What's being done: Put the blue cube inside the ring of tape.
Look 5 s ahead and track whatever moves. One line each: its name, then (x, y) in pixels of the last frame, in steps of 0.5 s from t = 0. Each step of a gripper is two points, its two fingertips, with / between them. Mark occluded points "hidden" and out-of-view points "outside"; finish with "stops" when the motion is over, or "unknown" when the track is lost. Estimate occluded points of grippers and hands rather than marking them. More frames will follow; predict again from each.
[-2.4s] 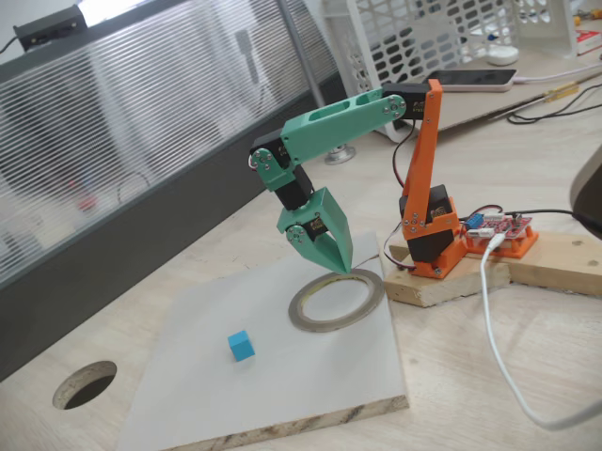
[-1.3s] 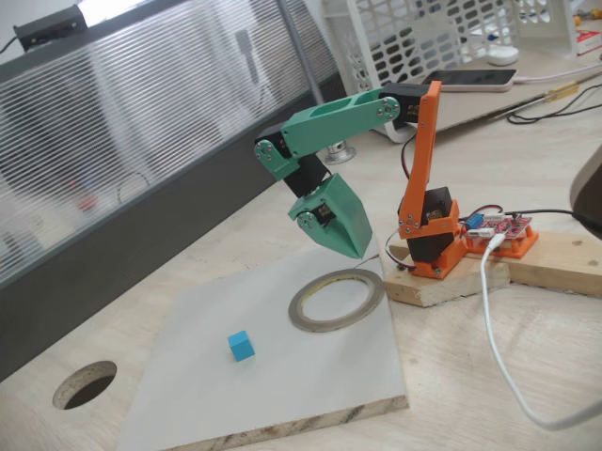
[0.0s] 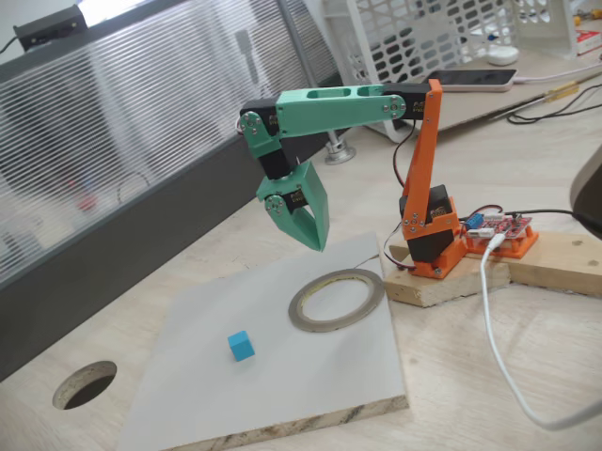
green robot gripper: (320, 251)/(323, 251) (323, 261)/(327, 261) (298, 277)/(302, 277) (279, 297)/(283, 296) (264, 318)/(268, 317) (249, 338)/(252, 337) (243, 344)/(247, 343) (235, 348)/(244, 344) (222, 355)/(243, 345) (221, 362)/(253, 346) (226, 365)/(256, 349)

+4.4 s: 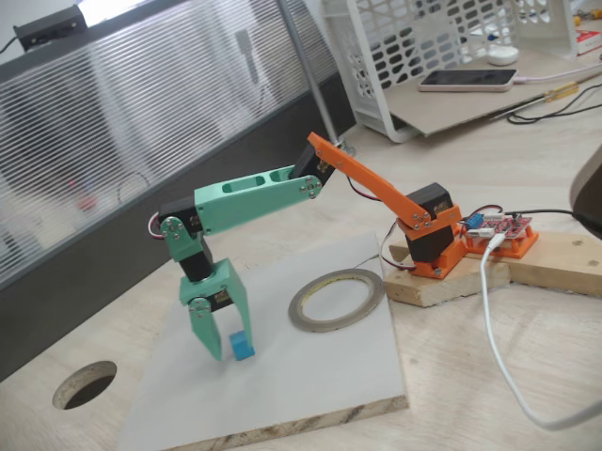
blue cube: (242, 346) (242, 345) (243, 345) (243, 345) (244, 344) (247, 343) (244, 340) (256, 327) (279, 307) (302, 286) (325, 266)
green robot gripper: (220, 361)/(252, 346) (225, 364)/(256, 349) (227, 366)/(257, 350) (226, 362)/(255, 346) (228, 356)/(255, 342) (237, 352)/(259, 342) (232, 347)/(255, 338) (245, 336)/(267, 326) (268, 315)/(289, 306) (291, 294)/(312, 285) (314, 273)/(334, 265)

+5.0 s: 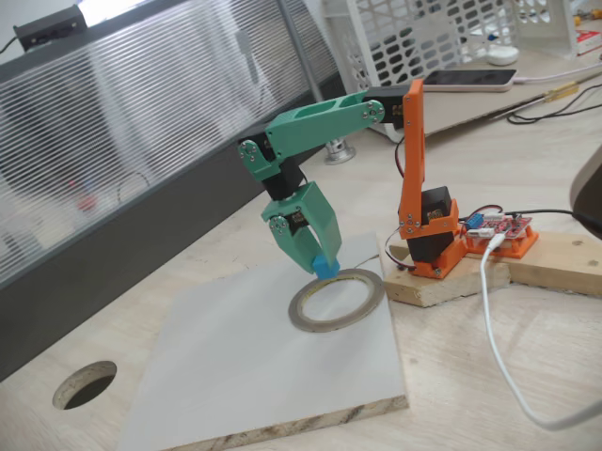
blue cube: (325, 266) (326, 271) (327, 275) (327, 280) (328, 280) (328, 281) (328, 281) (355, 288) (345, 291) stops
green robot gripper: (314, 273)/(334, 265) (315, 278)/(335, 270) (315, 283)/(335, 274) (316, 288)/(336, 279) (316, 289)/(336, 279) (317, 289)/(336, 280) (317, 289)/(336, 280) (342, 296)/(361, 286) (334, 298)/(354, 289) (326, 300)/(352, 290) (319, 302)/(351, 290)

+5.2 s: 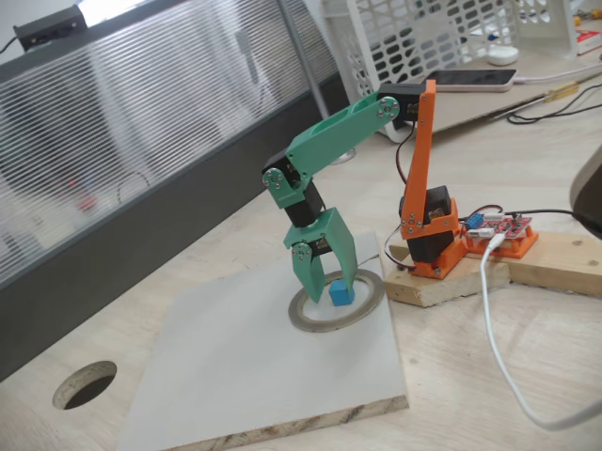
green robot gripper: (317, 303)/(351, 290) (293, 294)/(328, 285) (288, 290)/(323, 283) (305, 281)/(331, 276) (325, 271)/(340, 268) (344, 261)/(350, 260) (359, 253)/(363, 253) (362, 252)/(365, 252) (362, 252)/(365, 252) (368, 253)/(371, 252) (373, 254)/(377, 253)

